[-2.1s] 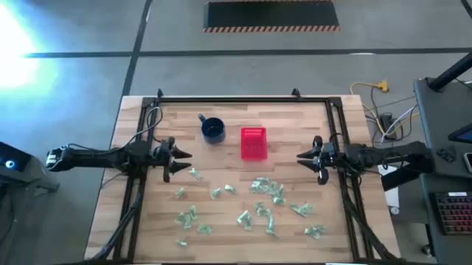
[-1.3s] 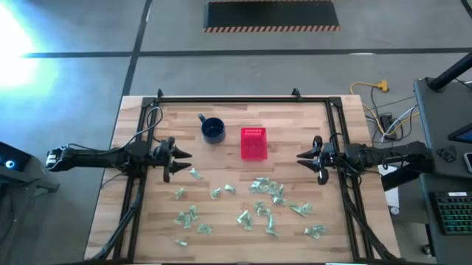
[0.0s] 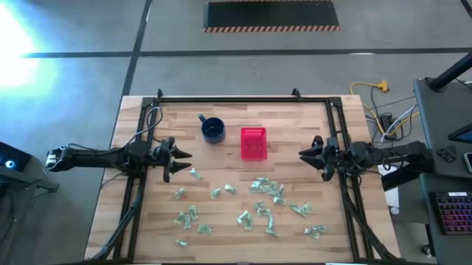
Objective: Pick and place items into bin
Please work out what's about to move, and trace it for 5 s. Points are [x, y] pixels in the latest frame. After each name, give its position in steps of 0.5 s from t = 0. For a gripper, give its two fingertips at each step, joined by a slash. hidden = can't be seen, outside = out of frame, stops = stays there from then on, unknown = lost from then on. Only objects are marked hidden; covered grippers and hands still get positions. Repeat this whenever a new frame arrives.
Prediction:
green wrapped candy: [195, 174] [195, 174] [195, 174] [195, 174] [195, 174] [195, 174] [195, 174] [195, 174] hidden [229, 166] [249, 150]
robot's left gripper: [192, 158]/[192, 165] [188, 142]/[187, 149] [186, 141]/[184, 148] [185, 139]/[183, 149] [204, 157]/[203, 167] [194, 155]/[193, 163] [197, 162]/[196, 171] [198, 169]/[196, 177] [197, 172]/[196, 175] [221, 168]/[221, 168] [250, 147]/[250, 147]
robot's right gripper: [300, 157]/[299, 153] [306, 146]/[305, 142] [304, 158]/[303, 154] [306, 156]/[305, 151] [286, 169]/[285, 164] [283, 173]/[282, 168] stops

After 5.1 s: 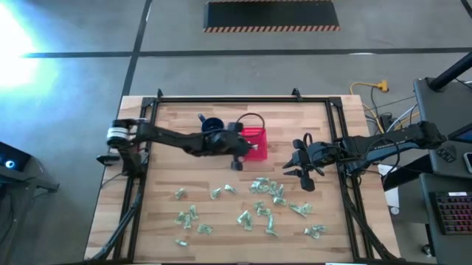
green wrapped candy: [280, 191] [280, 191] [280, 191] [279, 190] [277, 188] [273, 180] [261, 152] [257, 142] [257, 148] stops
robot's left gripper: [253, 145]/[253, 145] [253, 140]/[253, 144] [243, 148]/[243, 156] [231, 159]/[230, 167] [221, 160]/[221, 169] [217, 164]/[217, 173] [216, 173]/[215, 182] [214, 176]/[214, 185] [213, 178]/[212, 187] [217, 186]/[217, 194] [217, 189]/[217, 196]
robot's right gripper: [284, 174]/[283, 169] [284, 174]/[284, 170] [282, 186]/[282, 181] [282, 192]/[281, 188] [281, 188]/[280, 187] [272, 180]/[272, 180] [262, 148]/[262, 148] [260, 141]/[260, 141] [258, 150]/[259, 144] [262, 162]/[262, 156] [264, 167]/[264, 162]

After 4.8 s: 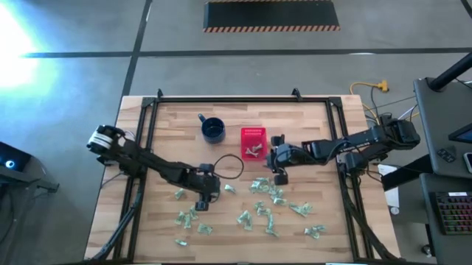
green wrapped candy: [215, 193] [215, 193] [235, 165] [246, 137] [252, 146] [254, 151] stops
green wrapped candy: [273, 187] [273, 187] [273, 187] [273, 187] [273, 187] [273, 187] [273, 187] [272, 185] [270, 181] [261, 147] [257, 140]
robot's left gripper: [217, 189]/[216, 197] [217, 190]/[217, 191] [235, 163]/[235, 163] [245, 138]/[245, 138] [255, 137]/[255, 142] [242, 141]/[242, 149] [235, 153]/[234, 162] [230, 157]/[229, 166] [222, 164]/[222, 173] [217, 173]/[216, 181] [215, 175]/[215, 184]
robot's right gripper: [264, 166]/[264, 160] [266, 167]/[265, 163] [268, 170]/[268, 167] [270, 179]/[269, 176] [271, 181]/[271, 178] [273, 187]/[272, 183] [275, 187]/[274, 182] [275, 185]/[274, 184] [272, 176]/[272, 176] [262, 139]/[262, 139] [259, 138]/[260, 136]

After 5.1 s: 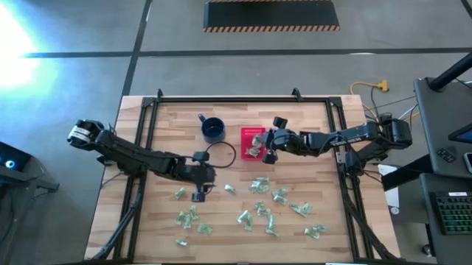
green wrapped candy: [230, 189] [230, 189] [230, 189] [230, 188] [231, 185] [240, 178] [250, 146] [251, 145] [250, 153] stops
robot's left gripper: [216, 176]/[216, 184] [226, 178]/[225, 187] [231, 182]/[229, 190] [231, 184]/[230, 192] [231, 183]/[230, 186] [242, 174]/[242, 175] [249, 141]/[249, 141] [250, 139]/[250, 143] [248, 140]/[249, 148] [246, 147]/[246, 156] [237, 162]/[236, 171]
robot's right gripper: [259, 138]/[260, 135] [257, 148]/[258, 141] [265, 166]/[264, 160] [268, 170]/[267, 165] [269, 170]/[268, 166] [271, 171]/[270, 166] [280, 179]/[280, 175] [281, 182]/[281, 179] [287, 192]/[287, 188] [283, 191]/[282, 185] [283, 193]/[282, 186]

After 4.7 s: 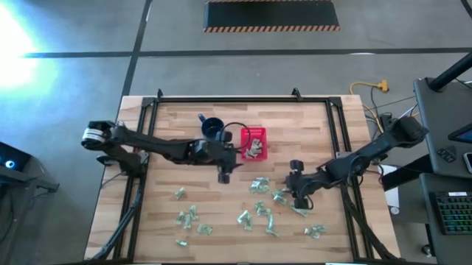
green wrapped candy: [280, 199] [277, 192] [274, 185] [270, 173] [263, 155] [255, 138] [257, 142] stops
green wrapped candy: [280, 193] [277, 191] [274, 189] [273, 188] [274, 186] stops
robot's left gripper: [243, 153]/[243, 162] [234, 163]/[233, 173] [228, 168]/[228, 177] [219, 178]/[218, 187] [216, 182]/[215, 191] [215, 184]/[214, 193] [212, 184]/[211, 192] [187, 183]/[189, 191] [181, 187]/[184, 194] stops
robot's right gripper: [283, 191]/[283, 184] [282, 193]/[281, 186] [281, 189]/[281, 189] [273, 170]/[273, 170] [268, 149]/[268, 149] [261, 134]/[261, 134] [259, 139]/[260, 135] [263, 150]/[263, 144] [265, 156]/[266, 150] stops

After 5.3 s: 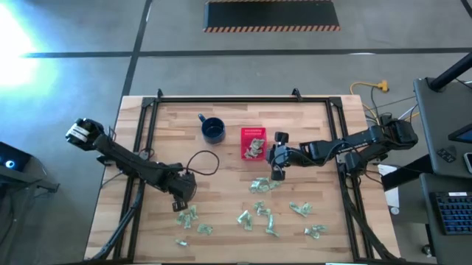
green wrapped candy: [275, 184] [275, 184] [275, 184] [275, 184] [275, 184] [275, 184] hidden hidden hidden [259, 146] [254, 141]
green wrapped candy: hidden [229, 166] [251, 142] [252, 144] [253, 146] stops
robot's left gripper: [188, 191]/[188, 192] [229, 161]/[229, 161] [251, 141]/[251, 141] [257, 139]/[257, 140] [252, 139]/[252, 147] [231, 156]/[230, 164] [220, 163]/[219, 172] [215, 164]/[215, 173] [212, 168]/[212, 176] [210, 173]/[210, 182] [207, 180]/[206, 188]
robot's right gripper: [265, 157]/[265, 153] [268, 162]/[268, 159] [283, 174]/[283, 171] [285, 183]/[286, 180] [279, 187]/[279, 182] [276, 185]/[275, 180] [277, 187]/[276, 178] [278, 183]/[277, 181] [276, 179]/[276, 179] [261, 144]/[261, 144] [257, 141]/[257, 141]

